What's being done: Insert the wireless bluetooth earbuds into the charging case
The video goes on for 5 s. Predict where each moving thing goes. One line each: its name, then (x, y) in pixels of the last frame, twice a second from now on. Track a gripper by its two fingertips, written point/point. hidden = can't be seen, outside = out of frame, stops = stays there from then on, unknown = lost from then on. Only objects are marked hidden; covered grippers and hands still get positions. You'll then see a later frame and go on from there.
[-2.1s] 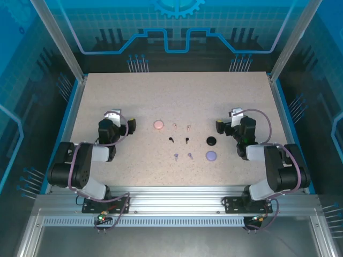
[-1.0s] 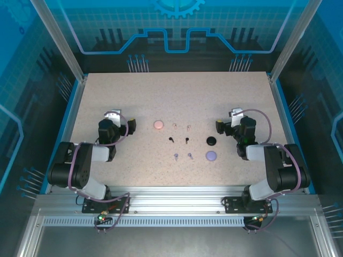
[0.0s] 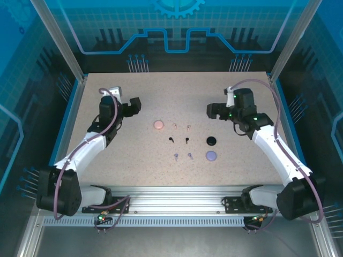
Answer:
purple charging case: (211, 156) (211, 156) (211, 156) (211, 156) (209, 157) (208, 159) (208, 159) (208, 159) (208, 159) (202, 151) (191, 138)
robot's left gripper: (118, 103)/(136, 100) (124, 111)/(141, 106) (126, 115)/(143, 110) (130, 116)/(146, 112) (131, 115)/(148, 112) (134, 114)/(150, 110) stops
robot's right gripper: (211, 108)/(229, 108) (203, 138)/(221, 137) (202, 152)/(218, 151) (200, 153)/(216, 152) (198, 156)/(213, 154) (198, 160)/(214, 158) (199, 157)/(215, 153) (200, 160)/(213, 155) (200, 160)/(212, 156) stops

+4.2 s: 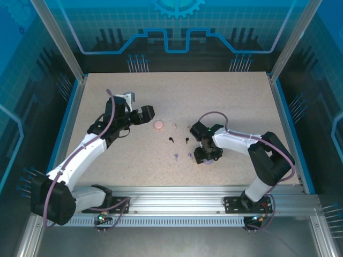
purple charging case: (208, 159) (198, 146) (187, 133) (176, 119) (169, 116) (167, 115) (166, 116) (165, 116) (165, 116) (167, 111) (169, 109)
robot's left gripper: (136, 114)/(152, 111) (136, 112)/(152, 109) (138, 113)/(152, 109) (147, 118)/(157, 116) (154, 118)/(159, 116) (159, 118)/(162, 117) (162, 119)/(165, 118) (164, 118)/(166, 118) (165, 117)/(166, 117) (165, 116)/(166, 115) (169, 110)/(170, 111)
robot's right gripper: (201, 161)/(213, 157) (202, 161)/(210, 159) (195, 149)/(204, 148) (172, 115)/(179, 119) (166, 111)/(172, 117) (166, 111)/(171, 117) (164, 111)/(169, 117) (163, 111)/(168, 118) (163, 111)/(169, 117) (167, 102)/(179, 113) (178, 107)/(190, 104)

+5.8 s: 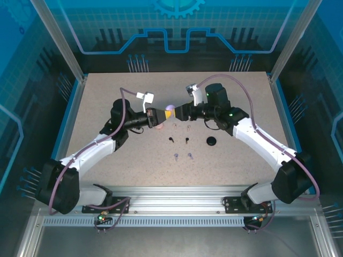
purple charging case: (170, 110) (171, 108) (171, 107) (171, 107) (171, 107) (171, 108) (172, 108) (173, 107) (175, 102) (176, 98) (179, 95)
robot's left gripper: (169, 113)/(171, 114) (169, 113)/(170, 113) (170, 110)/(171, 111) (170, 110)/(171, 111) (171, 111)/(172, 111) (171, 111)/(172, 111) (171, 111)/(172, 111) (171, 111)/(172, 112) (171, 110)/(172, 111) (169, 106)/(174, 109) (163, 91)/(170, 97)
robot's right gripper: (174, 111)/(181, 108) (181, 109)/(188, 108) (180, 113)/(185, 111) (179, 110)/(184, 108) (177, 108)/(182, 107) (176, 108)/(178, 107) (176, 108)/(179, 107) (177, 109)/(179, 108) (176, 107)/(176, 107) (180, 100)/(180, 100) (185, 96)/(185, 96)

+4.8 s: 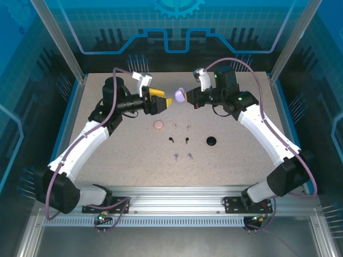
purple charging case: (180, 95) (177, 95) (175, 94) (173, 93) (171, 93) (170, 94) (167, 95) (164, 95) (157, 98) (149, 94) (146, 92)
robot's left gripper: (164, 94)/(171, 100) (165, 93)/(171, 99) (169, 95)/(173, 99) (170, 96)/(173, 99) (171, 95)/(173, 98) (171, 97)/(173, 98) (172, 98)/(173, 99) (165, 98)/(166, 99) (159, 102)/(160, 103) (149, 95)/(151, 97) (147, 95)/(149, 96)
robot's right gripper: (185, 96)/(185, 96) (183, 97)/(183, 97) (179, 93)/(179, 93) (176, 91)/(176, 91) (175, 93)/(175, 93) (175, 93)/(175, 93) (174, 93)/(179, 89) (185, 106)/(194, 102) (179, 138)/(191, 136) (173, 150)/(183, 149) (172, 155)/(180, 154)

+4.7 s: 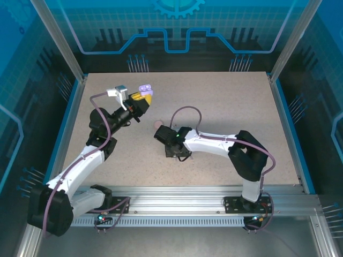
purple charging case: (146, 92) (145, 92) (145, 93) (145, 93) (146, 93) (151, 93) (158, 94) (164, 95) stops
purple earbud: (176, 157) hidden hidden hidden hidden hidden hidden (162, 94) (161, 96) stops
robot's left gripper: (148, 94)/(150, 95) (147, 95)/(149, 96) (147, 96)/(150, 98) (147, 96)/(149, 97) (147, 95)/(150, 97) (152, 94)/(155, 96) (162, 95)/(164, 98) (166, 98)/(168, 102) stops
robot's right gripper: (171, 152)/(180, 152) (173, 155)/(180, 155) (173, 155)/(178, 155) (173, 155)/(176, 155) (176, 148)/(178, 148) (181, 110)/(183, 110) (179, 86)/(182, 86) (164, 90)/(166, 89) (163, 93)/(165, 92) (167, 94)/(168, 93) (167, 92)/(168, 92)

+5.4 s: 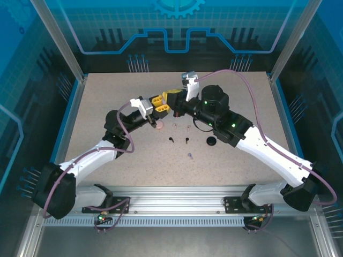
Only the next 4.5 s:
robot's left gripper: (169, 99)/(171, 103) (169, 100)/(171, 104) (169, 100)/(171, 104) (166, 97)/(169, 101) (163, 99)/(166, 103) stops
robot's right gripper: (166, 94)/(167, 93) (169, 96)/(169, 96) (163, 100)/(172, 96) (193, 97)/(204, 96) (185, 139)/(195, 138) (186, 152)/(193, 150) (186, 154)/(192, 153) (187, 156)/(192, 154) (188, 155)/(191, 155) (188, 153)/(190, 152)

